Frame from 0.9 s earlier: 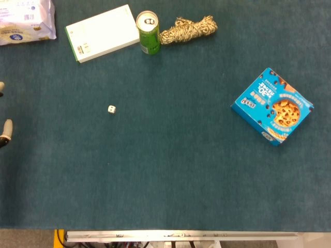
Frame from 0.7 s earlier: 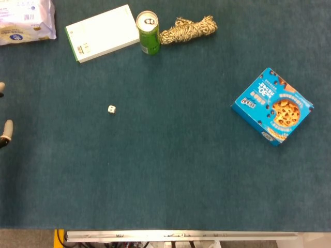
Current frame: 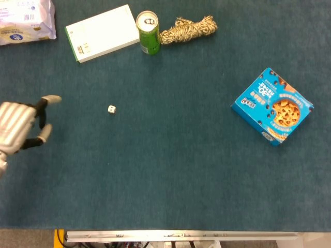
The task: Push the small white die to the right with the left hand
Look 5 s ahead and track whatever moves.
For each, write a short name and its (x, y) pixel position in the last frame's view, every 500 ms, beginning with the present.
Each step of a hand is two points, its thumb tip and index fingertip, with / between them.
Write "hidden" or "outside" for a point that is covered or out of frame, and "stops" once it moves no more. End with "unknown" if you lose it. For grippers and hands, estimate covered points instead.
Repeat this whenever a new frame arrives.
small white die: (112, 110) (112, 110) (112, 110) (112, 110) (121, 111) (124, 111) (124, 111) (131, 108) (136, 105) stops
five-fingered robot hand: (49, 126)/(60, 99) (79, 121)/(97, 111) (84, 116)/(99, 109) (91, 116)/(105, 109) (101, 117)/(116, 111) (103, 119)/(119, 110) (104, 120)/(119, 113) (112, 118)/(127, 110) (119, 113)/(134, 104) (93, 103)/(107, 82) (33, 110)/(32, 77)

